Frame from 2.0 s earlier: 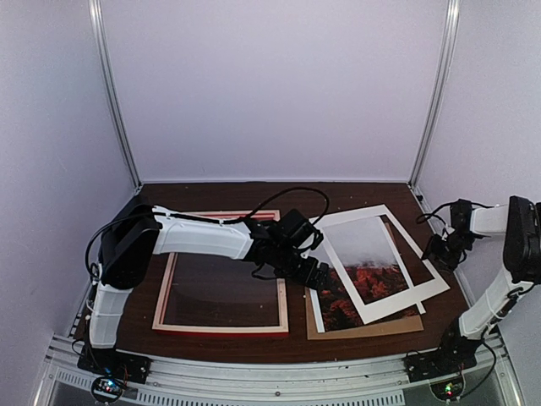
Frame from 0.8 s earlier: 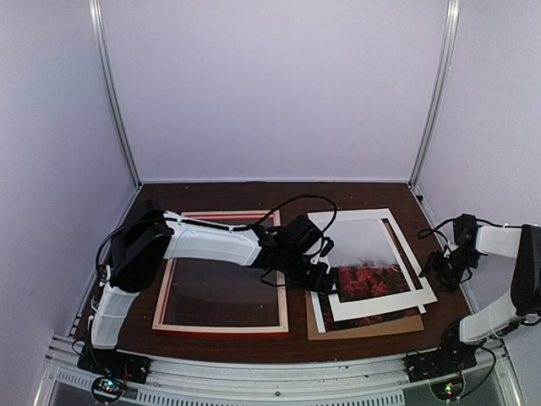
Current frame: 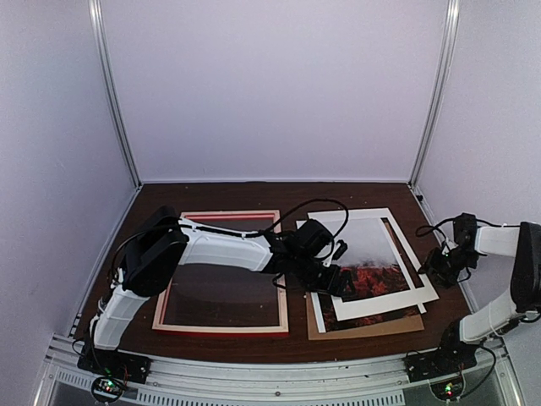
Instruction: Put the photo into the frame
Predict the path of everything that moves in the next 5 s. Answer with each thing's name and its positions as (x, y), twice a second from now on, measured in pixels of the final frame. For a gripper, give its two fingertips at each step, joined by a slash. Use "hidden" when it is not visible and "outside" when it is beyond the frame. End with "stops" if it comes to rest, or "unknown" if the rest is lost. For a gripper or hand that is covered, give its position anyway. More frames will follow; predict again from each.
white mat border: (367, 256) (365, 249) (362, 246) (360, 244) (360, 244) (362, 240) (364, 228) (358, 211) (336, 219) (324, 221) (320, 224)
robot's left gripper: (332, 291)/(354, 294) (331, 291)/(354, 294) (331, 290)/(353, 294) (331, 290)/(353, 294) (331, 290)/(353, 293) (328, 287)/(351, 291) (320, 279)/(346, 283) (303, 245)/(331, 246) (283, 239)/(305, 234) (278, 222)/(286, 216) (284, 218)/(284, 217)
robot's right gripper: (417, 272)/(430, 282) (412, 272)/(422, 282) (403, 273)/(414, 281) (406, 276)/(411, 280) (410, 274)/(412, 275) (411, 273)/(411, 273) (411, 267)/(411, 267) (401, 256)/(401, 256) (382, 258)/(382, 258) (375, 262)/(375, 262) (372, 263)/(372, 263)

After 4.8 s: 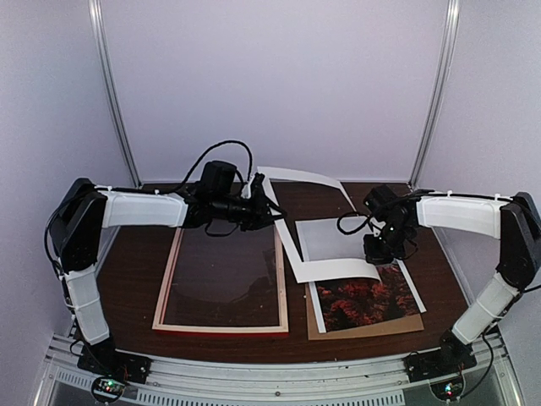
white mat border: (323, 220) (314, 231) (286, 230) (234, 251) (228, 264) (224, 260) (224, 258) (223, 258) (223, 261) stops
robot's left gripper: (282, 218)/(286, 215) (281, 214)/(281, 214) (255, 208)/(255, 208) (196, 222)/(196, 222) (189, 245)/(189, 245) (183, 243)/(183, 243) (183, 242)/(183, 242) (184, 240)/(184, 240) (186, 244)/(186, 244) (187, 250)/(188, 249) (179, 253)/(194, 248)
robot's right gripper: (373, 263)/(373, 263) (367, 263)/(376, 263) (357, 234)/(379, 237) (352, 244)/(373, 247) (350, 250)/(371, 252) (349, 253)/(370, 256) (348, 253)/(369, 255) (347, 254)/(369, 256) stops

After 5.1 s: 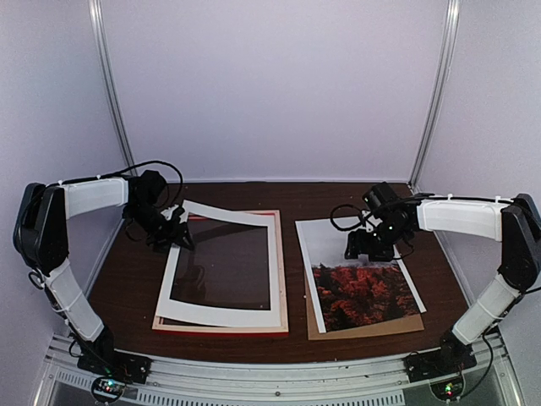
robot's left gripper: (178, 254)/(193, 249) (158, 246)/(179, 244) (191, 233)/(217, 233) (272, 259)/(297, 264) (310, 284)/(333, 290) (314, 290)/(337, 296) (310, 297)/(332, 303) stops
robot's right gripper: (345, 257)/(368, 259) (352, 258)/(376, 259) (384, 251)/(412, 254) (399, 270)/(423, 276) (398, 273)/(420, 281) (397, 271)/(417, 280) (398, 271)/(413, 280) (398, 273)/(410, 280) (399, 273)/(408, 279) (400, 274)/(407, 279) (400, 281)/(405, 284)

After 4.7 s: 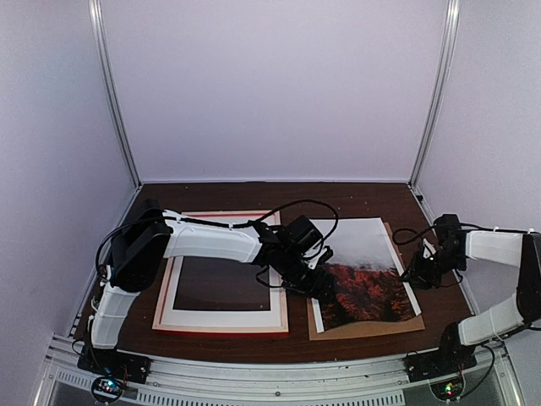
red forest photo: (355, 266) (355, 266) (353, 263) (361, 241) (349, 242) (361, 238) (363, 236) (315, 249) (301, 254) (296, 257) (294, 259)
robot's left gripper: (312, 297)/(334, 302) (312, 297)/(334, 301) (301, 292)/(327, 298) (289, 255)/(317, 259) (309, 238)/(337, 246) (271, 203)/(300, 202) (244, 213)/(271, 205) (214, 224)/(235, 206) (229, 236)/(246, 216) (239, 245)/(253, 229) (247, 245)/(252, 239)
robot's right gripper: (400, 279)/(406, 283) (401, 282)/(403, 283) (404, 270)/(404, 270) (404, 234)/(404, 234) (377, 222)/(377, 222) (396, 177)/(396, 177) (354, 208)/(354, 208) (296, 240)/(296, 240) (273, 257)/(273, 257) (265, 266)/(265, 266) (261, 272)/(261, 272)

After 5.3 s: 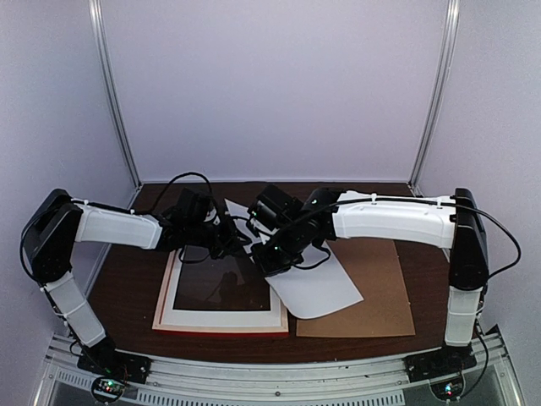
red forest photo: (294, 260) (287, 260) (242, 263) (226, 264) (227, 262) (228, 262) (227, 264) stops
robot's left gripper: (249, 242)/(250, 241) (244, 237)/(244, 237) (195, 221)/(195, 221) (193, 233)/(193, 233) (195, 229)/(195, 229) (196, 234)/(196, 234) (189, 237)/(198, 234) (164, 230)/(188, 226) (155, 214)/(182, 207) (149, 205)/(175, 200) (172, 235)/(197, 227)
robot's right gripper: (259, 273)/(261, 273) (257, 271)/(274, 266) (300, 248)/(318, 245) (306, 257)/(323, 253) (304, 261)/(320, 257) (303, 264)/(320, 260) (302, 265)/(320, 260) (304, 263)/(327, 257) (324, 260)/(352, 253) (349, 252)/(377, 248) (380, 258)/(407, 259)

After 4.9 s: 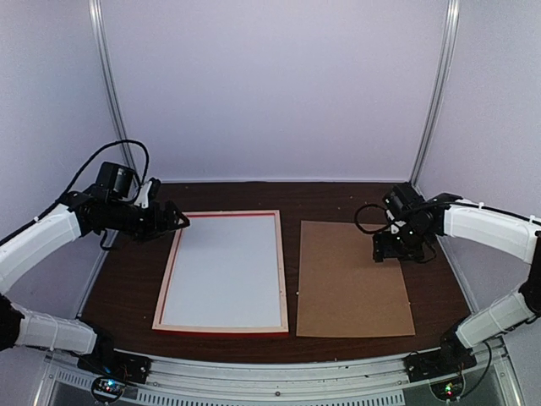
brown backing board: (350, 276) (350, 276) (350, 276) (350, 276) (348, 276) (344, 272) (337, 265) (328, 261) (318, 256) (304, 251) (290, 247)
robot's left gripper: (165, 233)/(189, 223) (237, 243)/(265, 243) (298, 263)/(327, 270) (292, 268)/(322, 275) (296, 271)/(326, 274) (291, 270)/(321, 272) (294, 269)/(323, 269) (308, 262)/(336, 260) (311, 242)/(340, 238) (295, 224)/(324, 217) (269, 205)/(297, 194)
robot's right gripper: (375, 256)/(402, 256) (391, 261)/(414, 270) (387, 261)/(408, 271) (386, 258)/(405, 268) (380, 257)/(397, 267) (385, 247)/(395, 257) (386, 230)/(392, 238) (376, 221)/(380, 229) (352, 205)/(357, 214) (322, 200)/(327, 209) (294, 186)/(303, 199)

